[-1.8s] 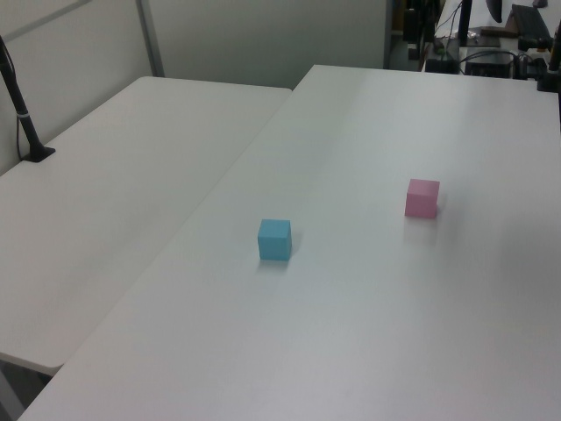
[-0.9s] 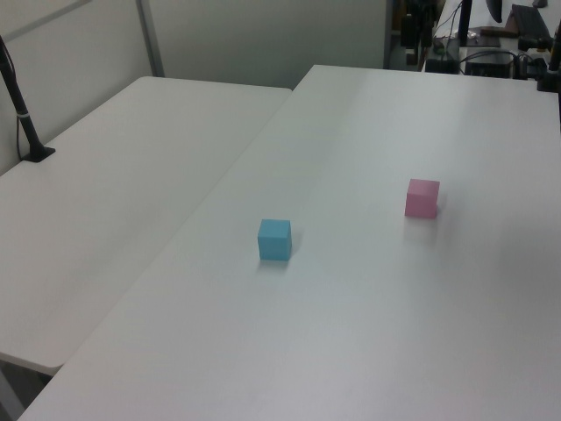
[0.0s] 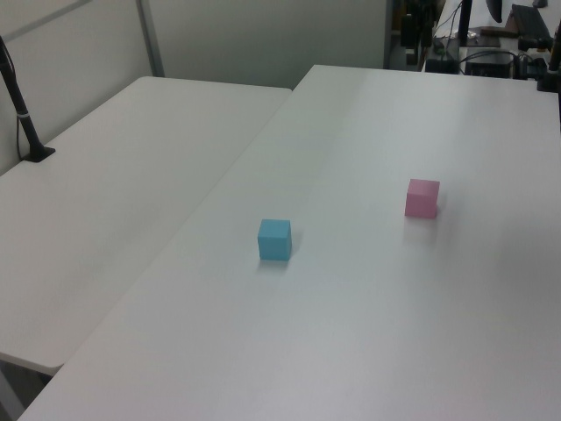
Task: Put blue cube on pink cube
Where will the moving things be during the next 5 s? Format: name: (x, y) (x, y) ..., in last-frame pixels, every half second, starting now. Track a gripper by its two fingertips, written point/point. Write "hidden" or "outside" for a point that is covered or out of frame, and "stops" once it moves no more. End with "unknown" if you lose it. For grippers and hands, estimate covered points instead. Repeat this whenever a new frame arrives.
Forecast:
gripper: (426, 48)/(413, 65) (426, 48)/(413, 65) (426, 48)/(412, 65) (426, 48)/(413, 65) (426, 48)/(413, 65) (426, 48)/(412, 65) (389, 78)/(378, 97) (350, 133)/(344, 155) (315, 179)/(310, 204) (293, 199)/(284, 225) (285, 212)/(276, 239)

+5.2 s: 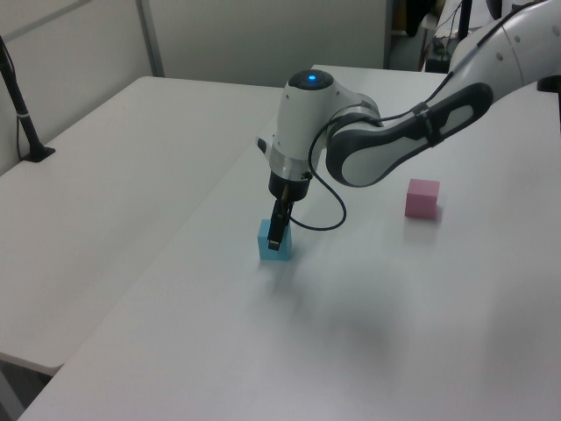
blue cube: (274, 239) (274, 239) (273, 239) (273, 239) (273, 239) (272, 240) (267, 231) (265, 196) (278, 142) (336, 121) (398, 118)
gripper: (283, 221)/(274, 248) (280, 235)/(273, 256) (271, 201)/(263, 219) (281, 195)/(271, 220) (287, 214)/(276, 241) (286, 229)/(275, 255) (283, 236)/(276, 252) (271, 187)/(263, 202) (290, 140)/(281, 154) (345, 119)/(339, 132) (408, 113)/(407, 126)

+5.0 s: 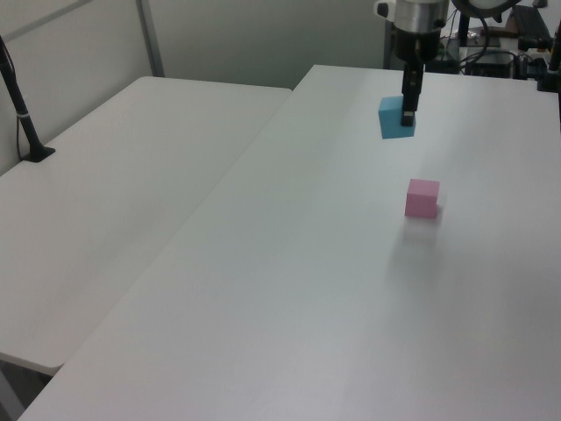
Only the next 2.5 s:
blue cube: (397, 118) (414, 135) (423, 150) (420, 164) (420, 171) (423, 174)
gripper: (407, 113)/(406, 125) (425, 133)/(425, 146) (432, 143)/(432, 155) (431, 158)/(430, 171) (429, 166)/(429, 179) (430, 158)/(430, 180)

